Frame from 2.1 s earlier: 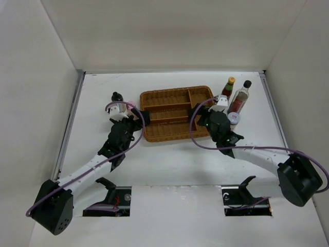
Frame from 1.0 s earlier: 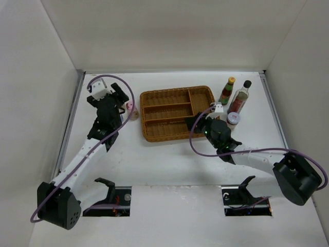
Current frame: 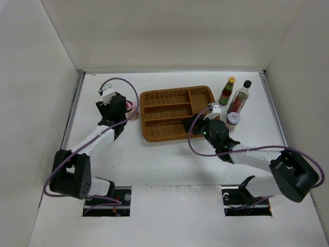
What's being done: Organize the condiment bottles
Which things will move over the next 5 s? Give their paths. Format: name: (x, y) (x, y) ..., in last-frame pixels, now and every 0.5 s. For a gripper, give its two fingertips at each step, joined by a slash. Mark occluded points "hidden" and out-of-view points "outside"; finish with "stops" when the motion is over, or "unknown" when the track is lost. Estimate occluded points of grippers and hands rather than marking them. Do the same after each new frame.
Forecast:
pink-capped spice shaker: (132, 111) (132, 111) hidden (132, 111) hidden hidden hidden hidden hidden (155, 111) (155, 111)
robot's left gripper: (106, 110)/(116, 105) (111, 89)/(122, 84) (143, 84)/(154, 82) (146, 88)/(162, 86) (128, 87)/(145, 83) (124, 106)/(138, 103) (125, 106)/(133, 104) (144, 104)/(153, 103) (149, 110)/(161, 110) (126, 94)/(142, 90) (111, 102)/(125, 97)

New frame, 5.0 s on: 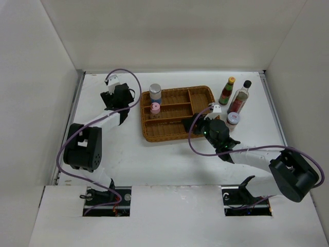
small black-capped spice bottle: hidden hidden (133, 113) (149, 127) hidden (157, 127) stops
short white-lidded jar: (232, 121) (232, 121) (232, 121) (232, 121) (232, 121) (232, 121) hidden hidden hidden hidden (179, 95)
robot's left gripper: (111, 102)/(125, 96) (111, 100)/(121, 96) (123, 105)/(134, 102) (144, 118)/(156, 117) (150, 122)/(163, 122) (129, 114)/(147, 111) (116, 126)/(131, 119) (118, 125)/(133, 117) stops
robot's right gripper: (182, 120)/(193, 119) (182, 120)/(193, 119) (182, 120)/(192, 119) (184, 118)/(194, 118) (190, 116)/(194, 116) (198, 114)/(211, 116) (227, 111)/(242, 118) (227, 116)/(240, 122) (226, 114)/(238, 119) (183, 86)/(194, 88) (175, 91)/(186, 91)

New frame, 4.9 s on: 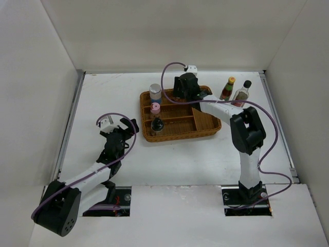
tall clear bottle with red label: (239, 99) (239, 99) (239, 99) (239, 99) (239, 99) (240, 102) (221, 100) (195, 99) (182, 100) stops
robot's right gripper: (175, 90)/(186, 91) (176, 95)/(187, 95) (183, 75)/(198, 76) (242, 73)/(259, 80) (241, 83)/(254, 88) (245, 87)/(251, 89) (224, 82)/(232, 83) (186, 78)/(193, 78) (178, 89)/(185, 89) (180, 88)/(195, 88) (226, 72)/(241, 77)

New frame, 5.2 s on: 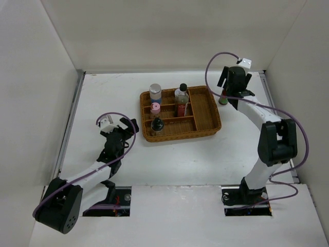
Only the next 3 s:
yellow-capped sauce bottle: (227, 91) (228, 93) (213, 108) (192, 117) (187, 119) stops
robot's right gripper: (224, 80)/(238, 84) (231, 81)/(237, 83) (218, 86)/(225, 88) (190, 101)/(196, 101) (184, 107)/(191, 107) (177, 108)/(192, 107) (217, 102)/(232, 108)

